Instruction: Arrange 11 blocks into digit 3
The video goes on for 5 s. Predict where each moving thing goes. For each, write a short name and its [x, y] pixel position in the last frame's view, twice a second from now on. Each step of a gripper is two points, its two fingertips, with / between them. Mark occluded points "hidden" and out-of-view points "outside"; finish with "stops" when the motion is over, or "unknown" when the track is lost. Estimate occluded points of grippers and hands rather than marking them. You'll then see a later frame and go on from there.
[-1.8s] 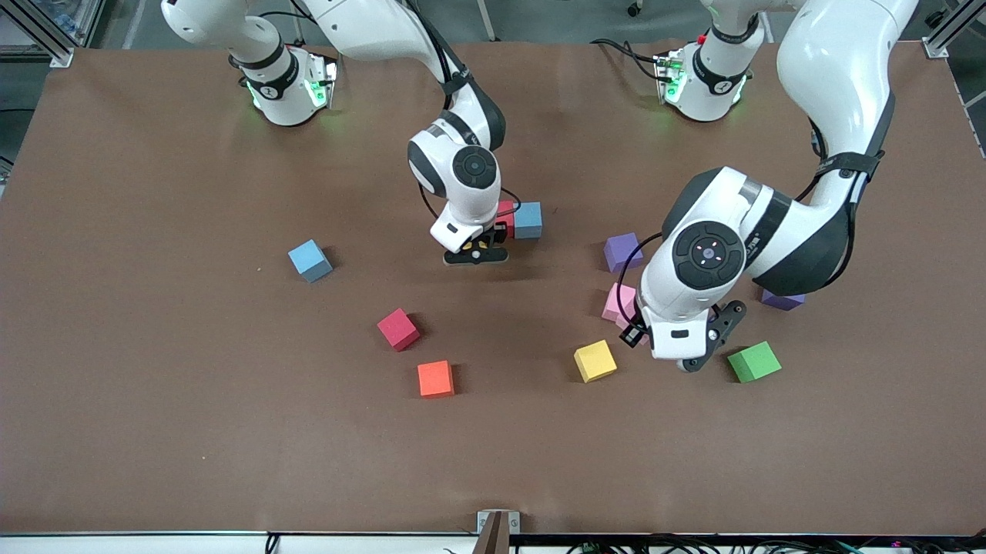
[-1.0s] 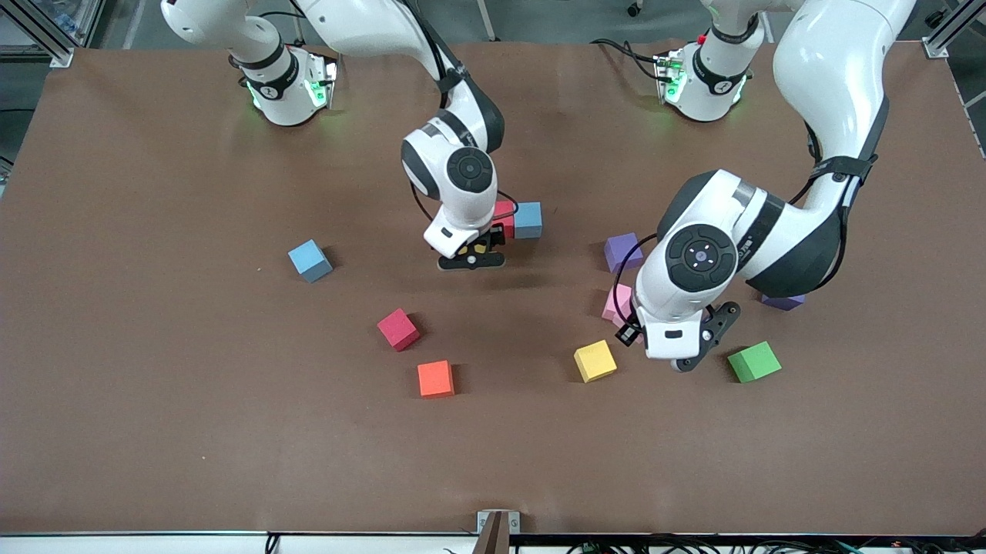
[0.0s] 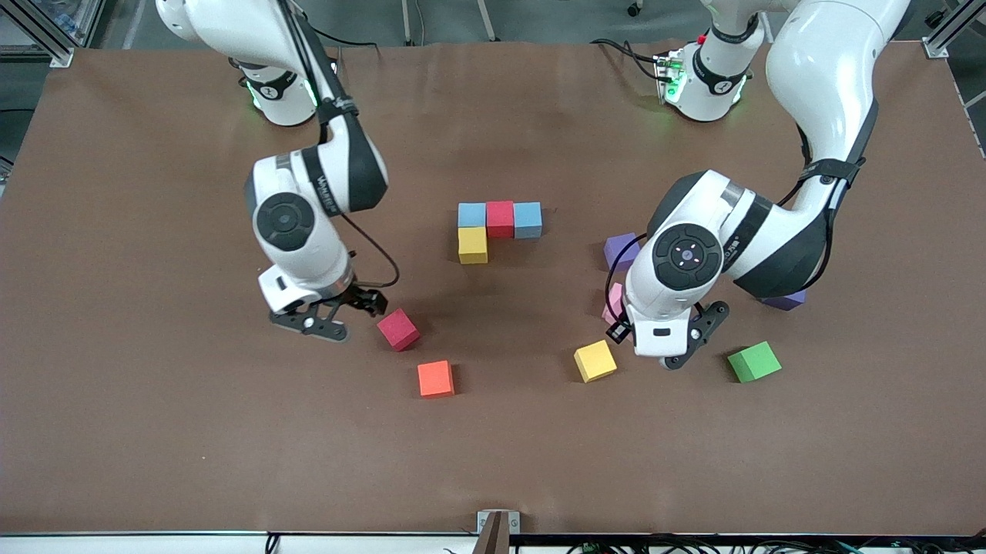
crimson block: [397, 329] [397, 329] [398, 329] [401, 329] [410, 331] [433, 324] [457, 306] [462, 292] [466, 284] [469, 278] [470, 275]
pink block: [622, 320] [618, 319] [617, 319] [608, 320] [601, 320] stops
robot's left gripper: [623, 329]/[641, 309] [618, 329]/[636, 308] [618, 329]/[636, 309] [610, 329]/[629, 310] [598, 331]/[617, 312] [597, 331]/[615, 311] [597, 331]/[615, 311] [589, 327]/[608, 308] [590, 328]/[608, 308] [593, 327]/[612, 307] [602, 328]/[622, 309]
robot's right gripper: [327, 301]/[371, 313] [350, 303]/[382, 330] [377, 308]/[405, 336] [382, 312]/[406, 341] [394, 322]/[410, 339] [427, 316]/[444, 326] [444, 299]/[466, 299] [449, 292]/[470, 291] [459, 285]/[479, 284] [457, 278]/[477, 277] [460, 275]/[480, 274]

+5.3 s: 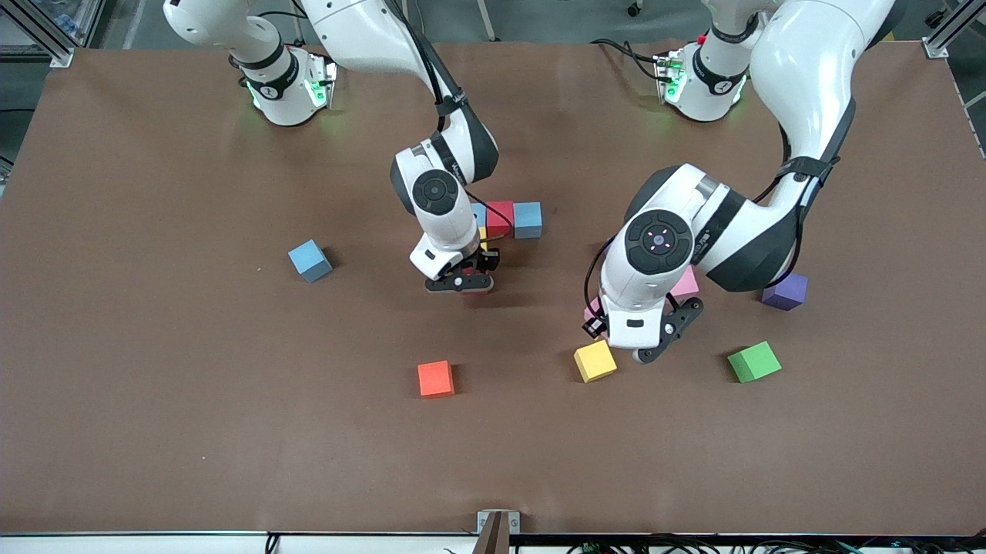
pink block: [599, 317] [602, 317] [602, 318] [601, 318] [602, 318] [606, 317] [608, 312] [584, 291] [572, 288] [561, 284] [547, 280]
robot's left gripper: [601, 327]/[620, 308] [603, 328]/[622, 309] [603, 329]/[622, 309] [604, 329]/[623, 310] [603, 328]/[622, 309] [603, 327]/[622, 307] [610, 320]/[628, 299] [584, 300]/[595, 276] [576, 300]/[585, 276] [563, 298]/[567, 274] [552, 291]/[550, 269]
robot's right gripper: [462, 274]/[483, 273] [462, 273]/[483, 272] [464, 268]/[485, 266] [464, 268]/[485, 266] [464, 268]/[485, 266] [463, 268]/[484, 266] [463, 268]/[483, 267] [462, 269]/[482, 267] [454, 268]/[488, 266] [453, 268]/[493, 265] [398, 285]/[441, 287]

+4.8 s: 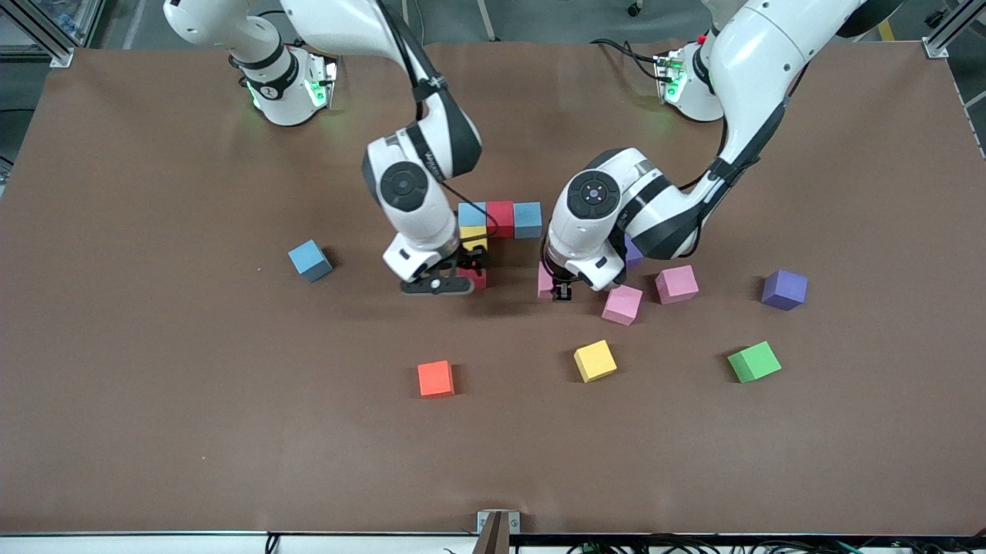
pink block: [553, 282] [538, 278] [521, 273] [509, 271] stops
robot's left gripper: [556, 293]/[556, 270] [542, 288]/[538, 267] [524, 285]/[523, 265] [513, 283]/[513, 263] [511, 283]/[511, 263] [506, 279]/[507, 259] [504, 279]/[504, 259] [504, 279]/[504, 260] [503, 284]/[503, 253] [509, 289]/[511, 253] [551, 312]/[553, 272]
robot's right gripper: [435, 274]/[477, 272] [346, 306]/[389, 314] [336, 319]/[370, 345] [385, 337]/[403, 377] [405, 347]/[412, 390] [416, 354]/[420, 397] [421, 362]/[424, 404] [427, 358]/[431, 400] [435, 349]/[439, 390] [434, 345]/[438, 385] [438, 352]/[441, 378]

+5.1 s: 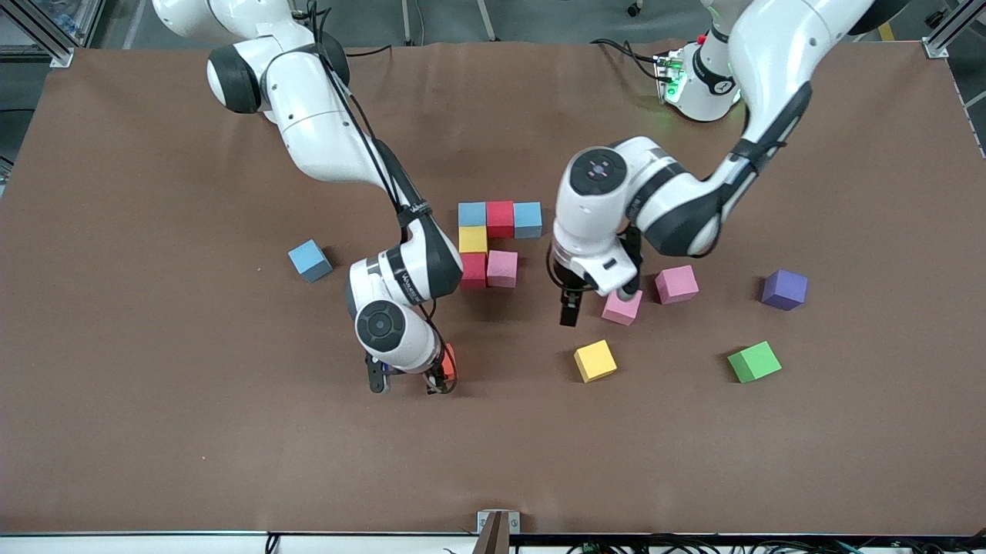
orange block: [439, 363] [468, 353] [474, 337] [469, 321] [473, 309] [472, 303] stops
yellow block: [595, 360] [595, 360] [595, 360] [595, 360] [594, 361] [592, 367] [591, 370] [587, 360] [586, 337] [581, 318] [573, 303]
robot's left gripper: [565, 320]/[570, 279] [607, 345]/[627, 304] [611, 364]/[640, 331] [593, 375]/[623, 346] [582, 377]/[614, 351] [574, 374]/[600, 354] [585, 381]/[600, 363] [583, 373]/[593, 349] [583, 351]/[589, 325] [577, 332]/[582, 307] [568, 311]/[572, 286]
robot's right gripper: [438, 351]/[443, 377] [461, 338]/[479, 358] [461, 329]/[487, 333] [451, 317]/[478, 317] [457, 306]/[483, 305] [457, 301]/[483, 301] stops

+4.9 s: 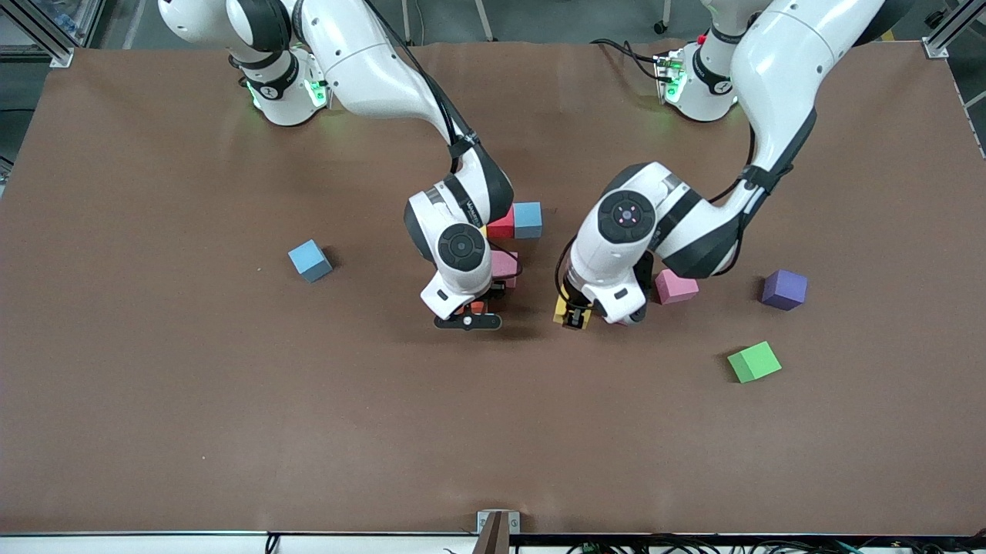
yellow block: [572, 308] [576, 290] [568, 275] [558, 272] [550, 272] [537, 270] [536, 272] [533, 271] [532, 269] stops
robot's left gripper: [568, 319]/[573, 294] [573, 301]/[574, 277] [566, 286]/[565, 263] [558, 284]/[555, 261] [549, 285]/[546, 263] [537, 280]/[534, 258] [535, 284]/[533, 263] [532, 284]/[529, 263] [530, 282]/[527, 261] stops
robot's right gripper: [459, 297]/[485, 297] [460, 297]/[486, 297] [454, 296]/[492, 295] [453, 297]/[494, 296] [416, 306]/[460, 307] [329, 321]/[376, 331] [237, 301]/[281, 319] [247, 262]/[279, 292] [277, 244]/[303, 273] [301, 241]/[325, 269] [299, 240]/[322, 268]

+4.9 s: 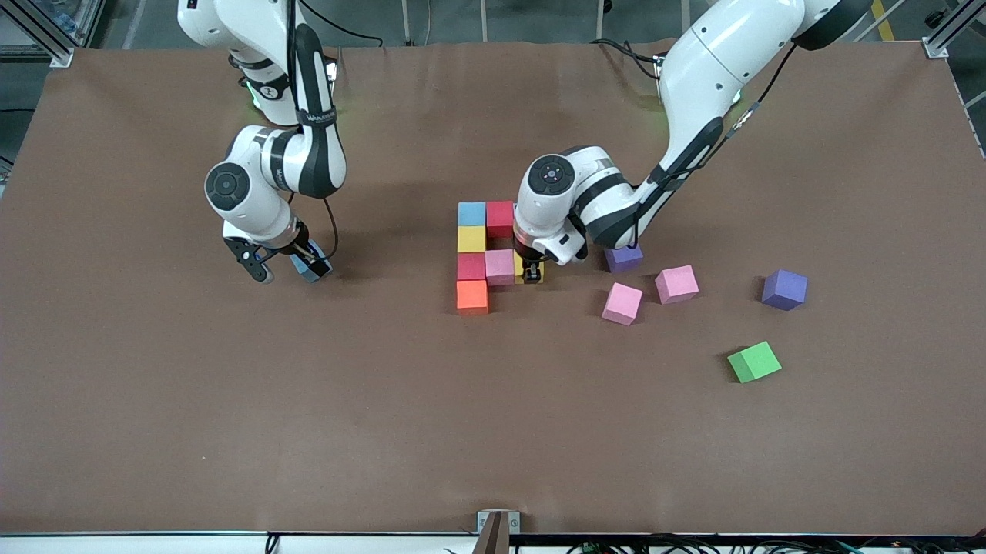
light blue block: [310, 260] [311, 260] [312, 262] [335, 274] [370, 297] [392, 317] [418, 327] [437, 336] [452, 344] [460, 346] [465, 342]
robot's left gripper: [526, 278]/[524, 257] [526, 277]/[524, 256] [533, 285]/[529, 248] [530, 282]/[530, 243] [556, 294]/[574, 252] [611, 316]/[645, 279] [663, 320]/[713, 297] [703, 324]/[756, 311] [713, 326]/[768, 314] [744, 332]/[797, 323] [730, 344]/[781, 335]
robot's right gripper: [300, 240]/[324, 268] [295, 245]/[318, 272] [302, 250]/[319, 271] [320, 265]/[336, 281] [359, 290]/[380, 304] [380, 311]/[404, 321] [402, 323]/[428, 330] [419, 331]/[446, 336] [438, 342]/[465, 342] [444, 343]/[471, 341] [450, 339]/[476, 337]

